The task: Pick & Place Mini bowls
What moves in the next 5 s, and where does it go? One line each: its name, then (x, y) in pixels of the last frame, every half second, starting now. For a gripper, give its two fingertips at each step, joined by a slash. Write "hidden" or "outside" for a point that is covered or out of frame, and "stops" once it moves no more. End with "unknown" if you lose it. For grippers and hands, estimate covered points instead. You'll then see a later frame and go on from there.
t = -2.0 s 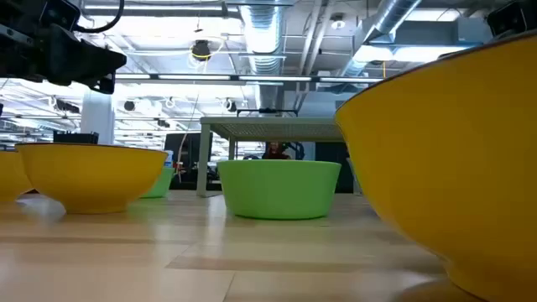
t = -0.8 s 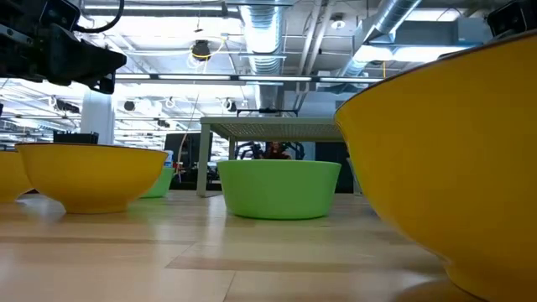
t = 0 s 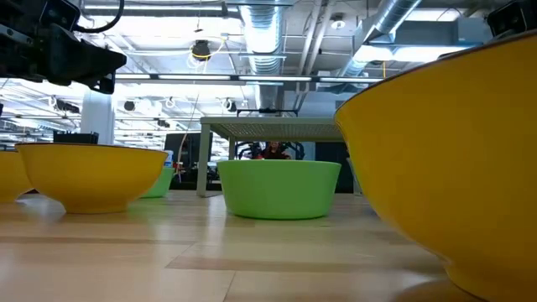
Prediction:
robot's left gripper: (123, 60)/(121, 60) (123, 60)/(121, 60) (123, 60)/(121, 60) (123, 60)/(121, 60) (123, 60)/(121, 60) (123, 60)/(121, 60) (123, 60)/(121, 60) (123, 36)/(121, 35) (147, 42)/(146, 40) (181, 27)/(181, 21) (183, 21)/(184, 17)
robot's right gripper: (438, 61)/(438, 61) (438, 61)/(438, 61) (438, 61)/(438, 61) (438, 61)/(438, 61) (438, 61)/(438, 61) (438, 61)/(438, 61) (437, 55)/(437, 55) (435, 43)/(435, 43) (417, 38)/(411, 49) (373, 71)/(370, 82) (405, 124)/(405, 131)

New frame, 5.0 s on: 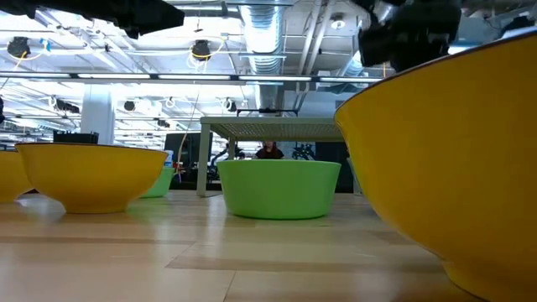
teal mini bowl: (391, 179) (391, 179) hidden (340, 65) (345, 83) (351, 107) (349, 104) stops
robot's left gripper: (183, 21)/(184, 17) (183, 22)/(183, 18) (183, 22)/(183, 18) (183, 22)/(183, 18) (183, 23)/(183, 18) (183, 24)/(183, 20) (183, 24)/(183, 20) (183, 24)/(183, 20) (183, 24)/(183, 20) (187, 90)/(188, 87) (115, 115)/(112, 109)
robot's right gripper: (405, 124)/(405, 131) (421, 163)/(421, 166) (404, 130)/(404, 130) (346, 66)/(346, 67) (356, 83)/(356, 83) (363, 107)/(364, 107) (363, 112)/(365, 114) (359, 110)/(363, 113) (370, 95)/(376, 101) (347, 54)/(350, 63) (351, 10)/(345, 24)

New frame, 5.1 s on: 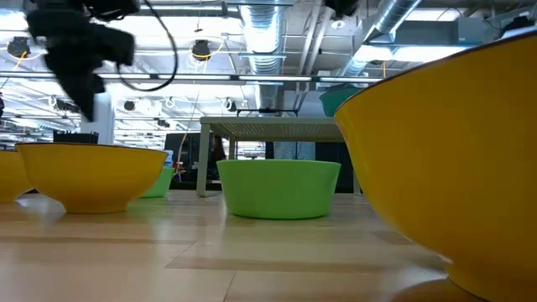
yellow mini bowl: (0, 175) (0, 175) (0, 175) (0, 175) (2, 177) (17, 107) (132, 61) (218, 65) (255, 96) (250, 103) (251, 103)
robot's left gripper: (87, 122)/(82, 116) (44, 141)/(35, 138) (31, 158)/(21, 158) (14, 171)/(4, 171) (17, 154)/(16, 154) (19, 106)/(19, 105) (137, 62)/(137, 61) (214, 90)/(215, 89) (231, 110)/(232, 109) stops
robot's right gripper: outside/(336, 9) outside (304, 13)/(297, 25) (313, 15)/(305, 27) (316, 19)/(308, 30) (316, 21)/(307, 31) (309, 23)/(301, 33) (320, 34)/(315, 44) (327, 39)/(322, 48) (286, 29)/(281, 34) (272, 59)/(266, 62)

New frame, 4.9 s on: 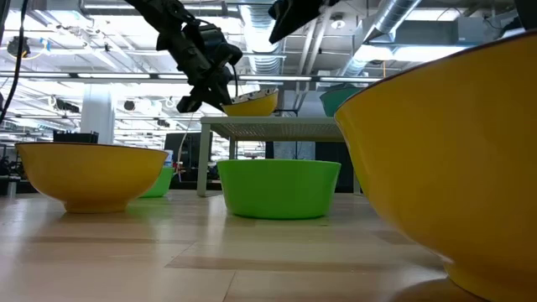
yellow mini bowl: (251, 103) (252, 104) (253, 104) (255, 104) (258, 104) (261, 105) (263, 105) (263, 105) (266, 105) (279, 105) (289, 105)
robot's left gripper: (227, 113)/(230, 110) (222, 117)/(227, 111) (227, 109)/(231, 101) (228, 105)/(232, 97) (227, 105)/(232, 97) (231, 103)/(235, 95) (231, 96)/(235, 88) (221, 52)/(224, 42) (197, 7)/outside (194, 18)/(196, 8) (192, 36)/(195, 27)
robot's right gripper: (275, 42)/(270, 45) (269, 102)/(261, 99) (271, 95)/(266, 92) (276, 97)/(271, 96) (277, 95)/(270, 91) (282, 95)/(276, 94) (281, 95)/(278, 96) (282, 95)/(280, 96) (279, 100)/(278, 100) (292, 103)/(291, 103) (301, 99)/(301, 99)

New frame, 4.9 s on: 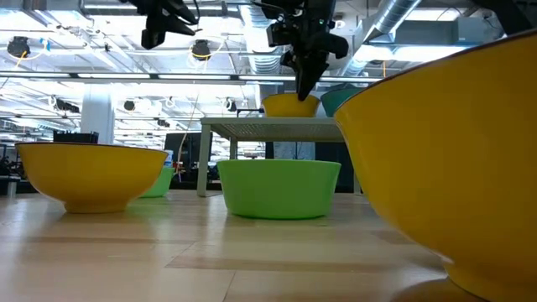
light green mini bowl: (140, 182) (140, 182) (140, 182) (140, 182) (140, 182) (140, 182) (141, 182) (145, 173) (174, 133) (208, 89) (222, 104)
robot's left gripper: (193, 35)/(195, 26) (192, 36)/(195, 27) (174, 50)/(174, 41) (121, 118)/(119, 111) (114, 143)/(108, 139) (127, 164)/(117, 161) (127, 181)/(118, 181) (136, 163)/(136, 163) (152, 88)/(152, 88) (199, 83)/(199, 83) (212, 97)/(212, 97)
robot's right gripper: (301, 100)/(300, 100) (295, 98)/(294, 98) (296, 88)/(292, 89) (305, 12)/(299, 21) (316, 20)/(310, 30) (368, 38)/(365, 44) (371, 79)/(368, 83) (375, 100)/(375, 101) (378, 97)/(377, 100) stops

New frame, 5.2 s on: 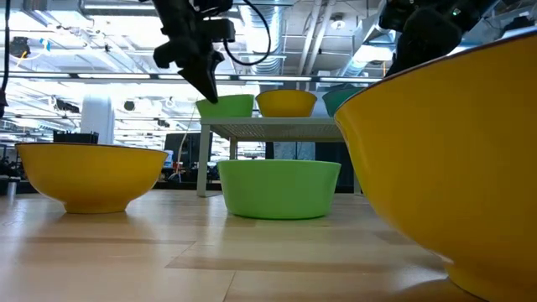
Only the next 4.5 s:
robot's left gripper: (213, 103)/(213, 103) (216, 103)/(215, 104) (223, 90)/(218, 93) (184, 84)/(183, 86) (188, 117)/(188, 117) (197, 119)/(197, 119) (203, 118)/(203, 118) (189, 119)/(188, 121) (160, 94)/(157, 88) (112, 144)/(107, 137)
robot's right gripper: (376, 94)/(375, 97) (376, 94)/(376, 97) (377, 94)/(376, 97) (377, 94)/(376, 97) (377, 94)/(376, 97) (377, 94)/(376, 97) (377, 94)/(376, 97) (377, 94)/(376, 97) (375, 100)/(374, 103) (361, 87)/(361, 91)

